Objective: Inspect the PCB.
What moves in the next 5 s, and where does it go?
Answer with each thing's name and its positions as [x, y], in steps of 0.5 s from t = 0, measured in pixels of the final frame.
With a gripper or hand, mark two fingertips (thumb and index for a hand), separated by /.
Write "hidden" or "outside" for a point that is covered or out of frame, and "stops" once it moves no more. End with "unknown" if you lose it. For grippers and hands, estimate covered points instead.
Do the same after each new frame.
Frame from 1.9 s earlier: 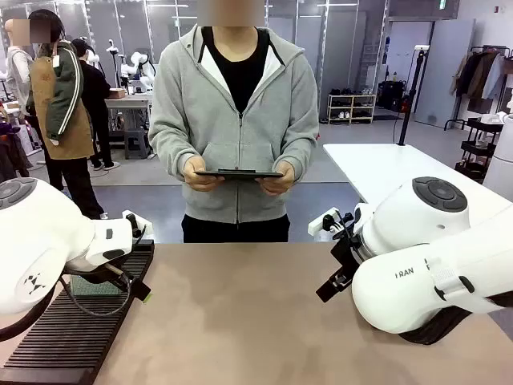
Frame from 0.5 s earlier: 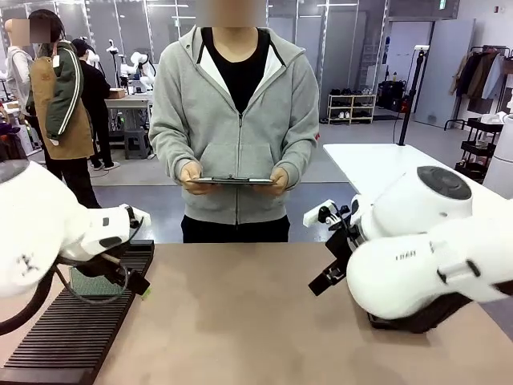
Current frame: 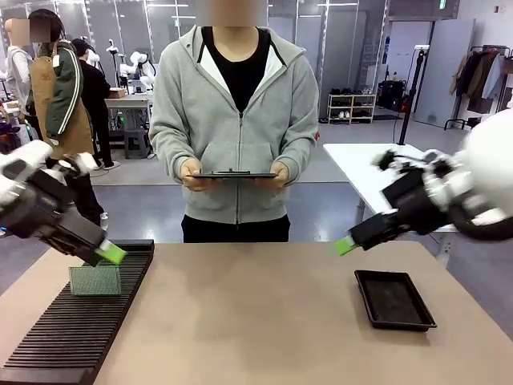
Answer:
robot's left gripper: [121, 260]/[102, 262] [30, 212]/[44, 235] outside outside outside outside outside [25, 228]/[18, 215] [8, 259]/[8, 228] [12, 259]/[13, 228] [22, 257]/[35, 229]
robot's right gripper: [360, 248]/[337, 249] [430, 249]/[429, 222] [489, 264]/[503, 227] outside stops

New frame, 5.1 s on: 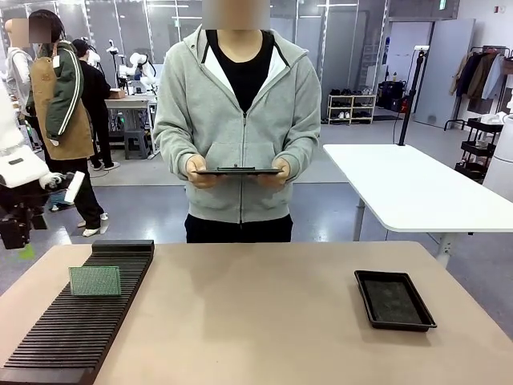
green circuit board: [95, 281] [95, 281] [95, 281] [95, 281] [95, 281] [95, 278] [91, 265] [88, 252] [85, 242] [95, 242] [116, 235]
robot's left gripper: [29, 257]/[43, 230] [46, 265]/[62, 242] [60, 276]/[76, 254] [73, 281]/[87, 262] [75, 285]/[81, 278] [77, 285]/[82, 279] [77, 284]/[77, 283] [73, 264]/[73, 264] [63, 250]/[64, 249] [70, 259]/[70, 259] [114, 247]/[114, 247]

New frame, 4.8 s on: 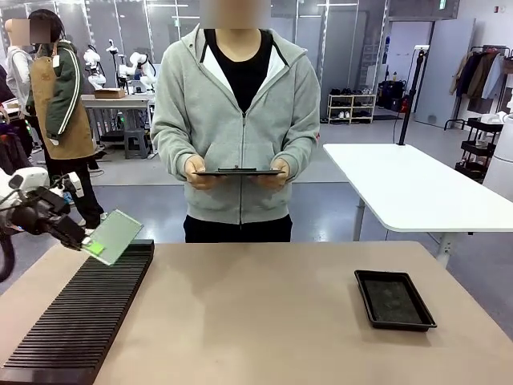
green circuit board: [112, 237] [122, 231] [132, 227] [145, 226] [155, 223] [157, 219] [159, 214] stops
black clipboard with paper: [238, 172] [240, 172] [241, 172] [242, 172] [244, 173] [246, 176] [249, 178] [253, 178] [258, 177] [260, 175] [259, 172]
hand on the left: [202, 170]/[224, 177] [203, 170]/[225, 177] [204, 170]/[227, 177] [206, 170]/[228, 176] [204, 171]/[225, 178] [198, 174]/[217, 181] [192, 176]/[209, 185] [181, 183]/[189, 191] [166, 193]/[162, 200] [160, 198]/[151, 203] [160, 200]/[149, 203]
hand on the right: [276, 168]/[255, 178] [277, 168]/[256, 178] [279, 168]/[259, 177] [281, 168]/[261, 178] [283, 169]/[263, 179] [286, 172]/[267, 181] [288, 174]/[271, 184] [292, 174]/[275, 184] [296, 173]/[278, 183] [295, 171]/[276, 181] [291, 168]/[271, 177]
robot's left gripper: [96, 254]/[97, 255] [122, 241]/[122, 242] [122, 241]/[122, 242] [140, 236]/[140, 237] [156, 233]/[156, 234] [157, 221]/[157, 222] stops

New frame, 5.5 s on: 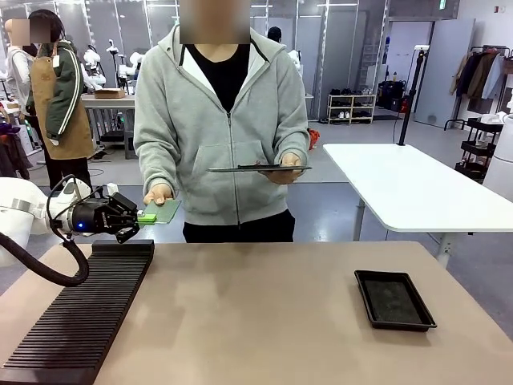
green circuit board: [160, 212] [161, 211] [161, 210] [161, 209] [163, 206] [162, 205] [163, 204] [171, 197] [191, 161] [227, 138] [247, 127]
black clipboard with paper: [259, 168] [256, 174] [253, 180] [250, 185] [254, 186] [252, 186] [252, 186] [253, 185] [253, 184] [251, 179] [249, 175]
hand on the left: [159, 201]/[147, 204] [160, 201]/[148, 202] [161, 200]/[149, 201] [161, 199]/[149, 200] [163, 197]/[150, 197] [162, 196]/[148, 197] [162, 194]/[148, 196] [169, 189]/[155, 192] [183, 154]/[184, 162] [209, 135]/[216, 137] [224, 130]/[233, 122]
hand on the right: [287, 164]/[265, 173] [288, 171]/[270, 179] [290, 177]/[275, 184] [291, 184]/[280, 190] [292, 184]/[281, 191] [289, 184]/[279, 191] [289, 184]/[278, 191] [291, 183]/[280, 190] [292, 181]/[279, 188] [291, 176]/[276, 185] [290, 172]/[274, 183]
robot's left gripper: [157, 220]/[157, 221] [157, 220]/[157, 221] [155, 214]/[157, 227] [150, 206]/[155, 234] [149, 205]/[154, 236] [148, 206]/[153, 237] [148, 206]/[153, 237] [102, 197]/[115, 233] [14, 228]/[38, 267] outside/[17, 288] outside/[17, 289]

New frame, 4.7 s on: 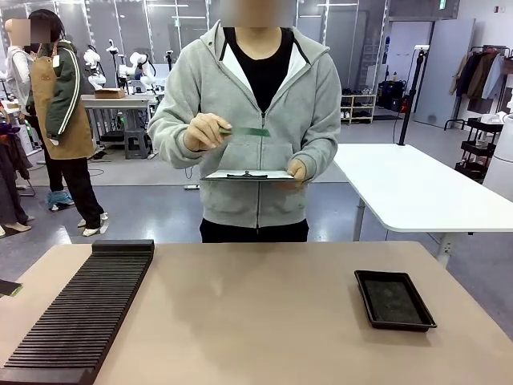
green circuit board: [244, 132] [248, 124] [248, 124] [248, 124] [248, 123] [249, 122] [250, 122] [249, 127] [253, 133] [261, 140] [269, 147]
hand on the left: [222, 132]/[231, 128] [226, 128]/[235, 119] [226, 128]/[235, 119] [225, 128]/[234, 119] [225, 127]/[234, 119] [228, 126]/[237, 124] [232, 123]/[240, 131] [234, 123]/[238, 133] [238, 129]/[243, 139] [246, 138]/[253, 148] [253, 146]/[262, 157]

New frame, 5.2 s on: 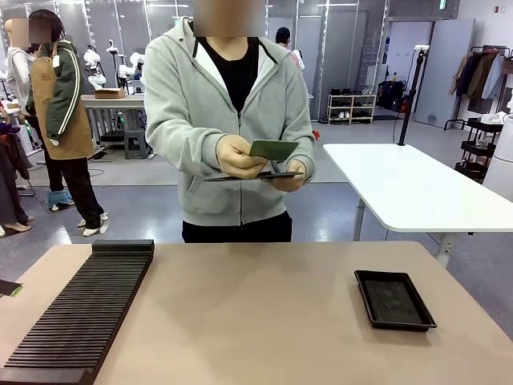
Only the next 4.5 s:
green circuit board: [273, 150] [273, 164] [274, 178] [279, 178] [281, 180] [285, 181] stops
black clipboard with paper: [253, 176] [258, 180] [263, 184] [270, 184] [273, 188] stops
hand on the left: [256, 150]/[266, 160] [259, 160]/[263, 172] [263, 171]/[259, 184] [269, 171]/[266, 183] [271, 173]/[267, 185] [275, 174]/[270, 186] stops
hand on the right: [290, 171]/[269, 180] [295, 174]/[274, 184] [299, 178]/[279, 188] [305, 180]/[286, 191] [309, 184]/[292, 194] [311, 185]/[295, 194] stops
robot's right gripper: outside outside [472, 270]/[482, 223] [415, 250]/[417, 200] [346, 237]/[341, 186] [331, 225]/[327, 173] [309, 205]/[308, 154] [292, 209]/[291, 158] [283, 203]/[283, 164] [280, 184]/[280, 170]

